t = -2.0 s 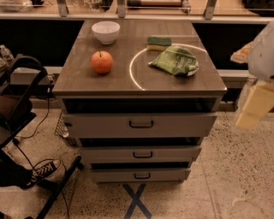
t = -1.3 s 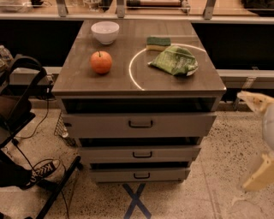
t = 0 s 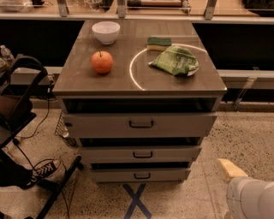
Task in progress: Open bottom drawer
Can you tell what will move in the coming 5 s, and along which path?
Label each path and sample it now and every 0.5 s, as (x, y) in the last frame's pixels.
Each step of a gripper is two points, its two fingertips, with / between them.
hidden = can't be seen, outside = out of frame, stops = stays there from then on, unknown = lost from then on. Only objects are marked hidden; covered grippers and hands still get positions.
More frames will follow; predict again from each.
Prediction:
robot gripper: (219, 160)/(229, 216) (202, 171)/(213, 217) (186, 183)/(196, 217) (174, 191)/(183, 217) (171, 194)/(176, 217) (169, 195)/(172, 217) (169, 195)/(171, 217) (160, 190)/(161, 217) (154, 185)/(154, 217) (149, 181)/(150, 217) (146, 177)/(146, 214)

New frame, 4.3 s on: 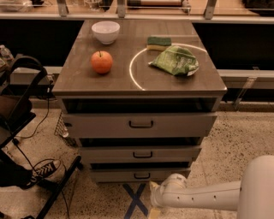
gray bottom drawer: (140, 174) (140, 174) (140, 174) (140, 174) (140, 174) (140, 176) (140, 179) (141, 179) (141, 181) (140, 185) (140, 184)
robot gripper: (150, 182)/(151, 217) (147, 178)/(148, 215) (144, 176)/(146, 212) (141, 174)/(145, 209) (139, 172)/(143, 206) (140, 180)/(143, 199) (141, 188)/(143, 192) (141, 189)/(143, 193) (143, 193)/(144, 198) (145, 202)/(147, 206) (146, 201)/(148, 205)

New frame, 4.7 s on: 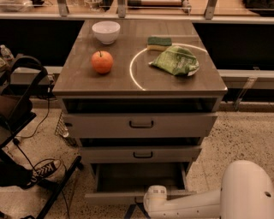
robot gripper: (146, 201)/(147, 205) (147, 201)/(148, 205) (148, 201)/(149, 205) (151, 199)/(153, 203) (160, 190)/(162, 194) (168, 180)/(170, 184) (165, 178)/(167, 182) (162, 176)/(164, 181) (160, 177)/(162, 181) (158, 178)/(160, 182) (157, 182)/(159, 186)

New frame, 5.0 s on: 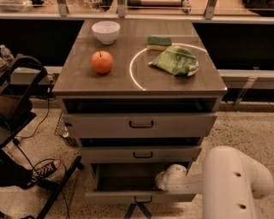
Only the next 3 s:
gray bottom drawer: (140, 183) (141, 187) (141, 192) (141, 196) stops
robot gripper: (157, 182)/(159, 186) (162, 190)/(163, 194) (167, 198)/(169, 202) (171, 202)/(172, 207) (170, 202)/(172, 207) (170, 197)/(172, 210) (170, 184)/(173, 217)

